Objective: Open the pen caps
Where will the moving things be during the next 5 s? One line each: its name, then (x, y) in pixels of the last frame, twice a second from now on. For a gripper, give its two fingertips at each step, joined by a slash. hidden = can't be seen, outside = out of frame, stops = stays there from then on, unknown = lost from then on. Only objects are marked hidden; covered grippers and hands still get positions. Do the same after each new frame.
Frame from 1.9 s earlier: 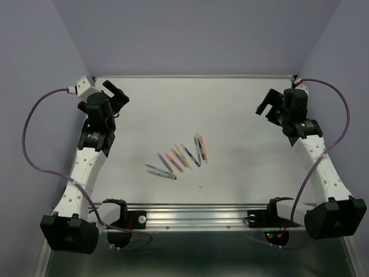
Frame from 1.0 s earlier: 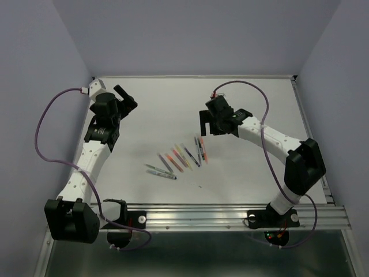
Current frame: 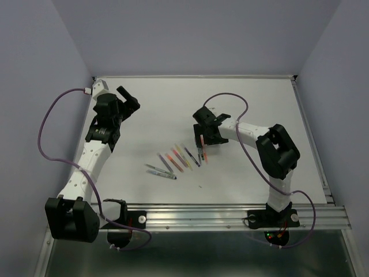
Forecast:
orange pen: (204, 149) (207, 149) (209, 149) (210, 149) (202, 136) (195, 132) (192, 130) (192, 131) (194, 135) (198, 144) (215, 141)
clear pinkish pen cap: (201, 137) hidden hidden hidden (193, 117) (188, 118) (185, 117) (182, 110) (178, 100) (165, 86) hidden
robot's left gripper: (120, 110)/(135, 99) (120, 110)/(135, 99) (119, 111)/(135, 100) (122, 111)/(137, 100) (156, 112)/(170, 107) (179, 113)/(188, 111) (183, 114)/(188, 113) (186, 113)/(186, 113) (184, 112)/(185, 112) (155, 77)/(155, 77) (142, 94)/(142, 93)
robot's right gripper: (202, 145)/(220, 142) (203, 146)/(217, 144) (205, 150)/(212, 149) (209, 150)/(209, 150) (204, 137)/(204, 137) (193, 134)/(193, 134) (189, 129)/(189, 129) (188, 129)/(188, 129) (185, 127)/(185, 127) (193, 150)/(194, 150) (219, 132)/(220, 132)

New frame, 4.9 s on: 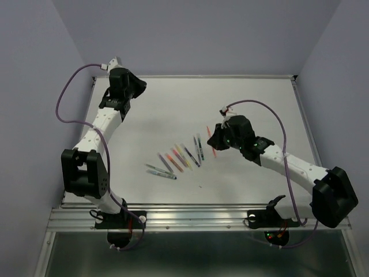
orange pen: (212, 142) (230, 137) (240, 134) stops
dark green pen: (201, 147) (201, 147) (201, 147) (201, 147) (201, 147) (201, 147) (201, 147) (202, 147) (203, 146) (199, 137) (193, 130)
clear pen cap: (198, 136) (198, 136) (198, 136) (198, 136) (198, 136) hidden hidden hidden hidden (190, 119) (187, 118)
robot's left gripper: (143, 83)/(144, 82) (140, 122)/(141, 121) (140, 125)/(141, 124) (137, 128)/(146, 123) (133, 121)/(148, 112) (130, 117)/(146, 107) (130, 118)/(146, 109) (130, 118)/(146, 109) (130, 118)/(147, 109) (152, 117)/(167, 110) (177, 113)/(189, 108)
robot's right gripper: (208, 142)/(209, 142) (239, 133)/(240, 133) (239, 133)/(242, 133) (236, 130)/(246, 131) (221, 120)/(240, 119) (202, 148)/(219, 142) (201, 151)/(218, 145) (200, 150)/(214, 145) (203, 148)/(204, 148) (204, 143)/(204, 143) (191, 134)/(192, 134)

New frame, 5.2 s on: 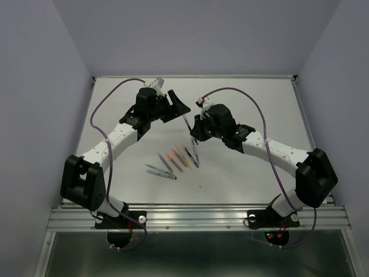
dark green pen: (191, 130) (191, 130) (191, 129) (192, 129) (192, 128) (193, 127) (206, 152) (227, 136) (229, 136) stops
clear pen cap: (184, 118) (185, 118) (186, 117) (186, 117) (187, 116) (186, 115) (158, 88) (148, 117) (144, 130) stops
robot's left gripper: (180, 114)/(190, 109) (183, 115)/(190, 111) (185, 114)/(188, 113) (186, 114)/(188, 113) (187, 113)/(188, 112) (186, 112)/(187, 111) (155, 84)/(157, 83) (145, 114)/(147, 113) (141, 131)/(143, 130) (140, 130)/(144, 127) (132, 122)/(146, 111)
robot's right gripper: (190, 133)/(190, 133) (189, 133)/(190, 133) (190, 133)/(190, 132) (188, 131)/(192, 129) (187, 128)/(192, 126) (189, 129)/(190, 128) (200, 152)/(201, 152) (222, 136)/(223, 136) (227, 134)/(230, 134) (223, 133)/(234, 133) (209, 127)/(226, 125)

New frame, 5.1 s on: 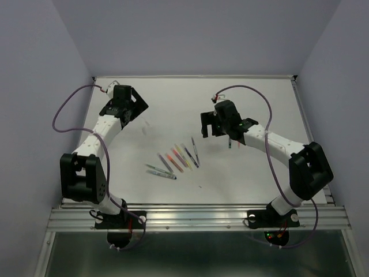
gray pen: (195, 150) (196, 150) (196, 150) (198, 151) (198, 148) (189, 136) (187, 135) (185, 133) (184, 133) (185, 132) (196, 146)
clear pen cap: (193, 139) (193, 139) hidden hidden hidden (183, 123) (181, 123) (179, 122) (178, 121) (179, 120) (163, 100)
robot's left gripper: (130, 118)/(144, 107) (128, 119)/(143, 107) (129, 120)/(144, 108) (130, 120)/(145, 108) (141, 118)/(155, 108) (167, 122)/(181, 115) (175, 121)/(184, 116) (180, 119)/(182, 118) (181, 118)/(181, 117) (181, 117)/(181, 117) (150, 87)/(150, 86)
robot's right gripper: (203, 131)/(220, 127) (190, 142)/(207, 137) (191, 152)/(207, 147) (197, 151)/(200, 151) (200, 148)/(200, 148) (190, 137)/(190, 137) (187, 137)/(187, 137) (185, 133)/(185, 133) (183, 132)/(184, 132) (182, 132)/(184, 132) (193, 157)/(194, 156)

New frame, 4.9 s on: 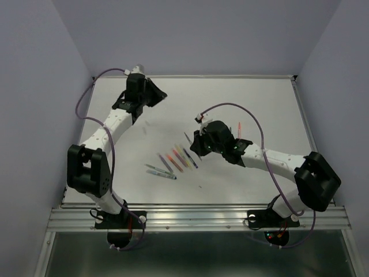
gray pen: (193, 147) (205, 142) (219, 133) stops
dark blue pen: (189, 156) (189, 156) (189, 156) (189, 156) (189, 156) (189, 156) (189, 156) (190, 156) (191, 153) (193, 150) (187, 137)
clear pen cap: (167, 97) (145, 111) (142, 127) (143, 131) (143, 132) (143, 133) (143, 133) (143, 133) (143, 133) (143, 133) hidden
clear pen cap: (182, 147) (182, 147) (182, 147) (182, 147) (182, 147) (182, 147) (182, 147) hidden hidden hidden (180, 126)
robot's left gripper: (165, 96)/(166, 95) (142, 110)/(143, 109) (139, 128)/(140, 127) (140, 130)/(141, 130) (140, 132)/(142, 131) (133, 128)/(144, 119) (128, 119)/(143, 107) (130, 122)/(144, 110) (133, 122)/(147, 111) (150, 124)/(165, 115) (172, 127)/(185, 119)
robot's right gripper: (190, 148)/(190, 148) (203, 143)/(204, 142) (219, 131)/(220, 131) (219, 131)/(227, 131) (212, 126)/(225, 125) (198, 143)/(214, 136) (193, 160)/(207, 150) (191, 160)/(204, 151) (189, 154)/(192, 152) (192, 150)/(192, 150) (186, 136)/(186, 136)

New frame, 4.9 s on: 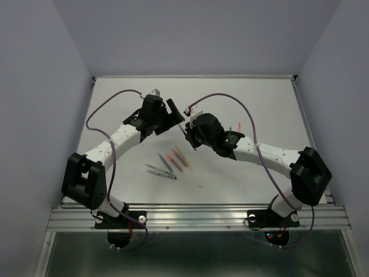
dark blue pen: (187, 137) (186, 137) (186, 135) (188, 136) (196, 151) (207, 151) (216, 134) stops
clear pen cap: (180, 126) (180, 126) (181, 124) (182, 123) (160, 101) (143, 102) (141, 132) (141, 137) stops
robot's left gripper: (169, 127)/(183, 119) (177, 125)/(183, 121) (182, 121)/(183, 120) (184, 122)/(185, 121) (176, 105)/(178, 104) (141, 99)/(143, 98) (137, 130)/(138, 129) (138, 134)/(140, 133) (135, 134)/(143, 128) (127, 119)/(141, 107) (128, 123)/(142, 111)
robot's right gripper: (187, 137)/(187, 136) (186, 136)/(186, 136) (186, 135)/(186, 135) (185, 135)/(187, 134) (185, 135)/(186, 135) (202, 149)/(203, 149) (214, 130)/(215, 130) (209, 131)/(221, 130) (198, 130)/(215, 125) (183, 152)/(197, 142) (182, 154)/(196, 144)

